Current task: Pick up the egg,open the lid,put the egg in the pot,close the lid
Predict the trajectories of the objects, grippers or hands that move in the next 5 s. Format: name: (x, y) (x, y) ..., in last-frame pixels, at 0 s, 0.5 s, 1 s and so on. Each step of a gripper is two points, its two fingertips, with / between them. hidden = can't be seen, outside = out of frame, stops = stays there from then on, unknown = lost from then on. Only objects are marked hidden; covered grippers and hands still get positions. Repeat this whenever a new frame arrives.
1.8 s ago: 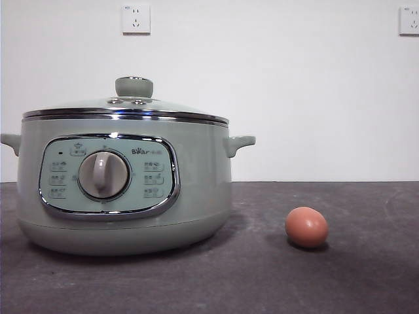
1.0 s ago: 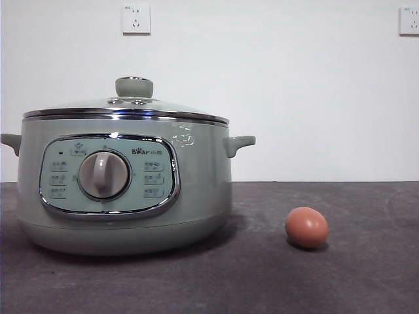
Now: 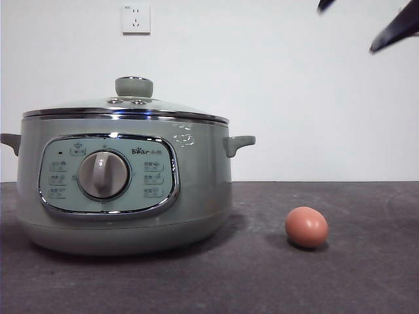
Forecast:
brown egg: (306, 227) (306, 227) (305, 227) (337, 160) (365, 113) (370, 107) (367, 106) (332, 77) (243, 59) (181, 57) hidden
glass pot lid with knob: (126, 106) (126, 106) (126, 106) (126, 106) (126, 106) (126, 106) (126, 106) (121, 76) hidden hidden hidden
left gripper: outside outside outside (64, 10)/(101, 0) (100, 58)/(141, 45) (119, 89)/(162, 77) (120, 90)/(157, 85) (115, 53)/(148, 52) outside outside outside
right gripper: (319, 12)/(371, 52) (277, 177)/(334, 184) (280, 218)/(326, 218) (312, 165)/(357, 163) (338, 119)/(386, 115) (342, 114)/(391, 109) (339, 113)/(388, 108) (306, 80)/(353, 81) (221, 59)/(260, 68) (143, 101)/(176, 114) (120, 170)/(153, 178)

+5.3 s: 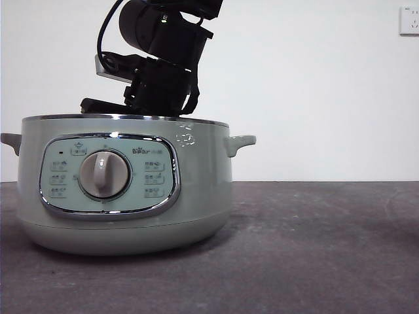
glass pot lid with knob: hidden hidden hidden (97, 29) (110, 92) (119, 96) (125, 103) stops
left gripper: outside outside outside outside (102, 65)/(137, 62) (110, 73)/(144, 69) (118, 86)/(153, 82) (117, 85)/(152, 82) (117, 85)/(151, 82) (108, 76)/(151, 68) outside
right gripper: (122, 181)/(155, 186) (122, 152)/(170, 162) (209, 24)/(253, 34) outside outside outside outside outside outside outside outside

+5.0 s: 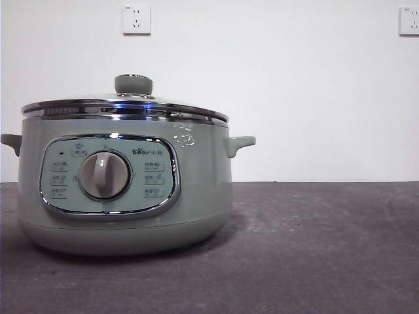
right gripper: outside outside (318, 0)/(362, 9) (318, 0)/(363, 8) (319, 0)/(363, 8) (319, 0)/(363, 8) (320, 0)/(365, 7) (326, 0)/(371, 5) outside outside outside

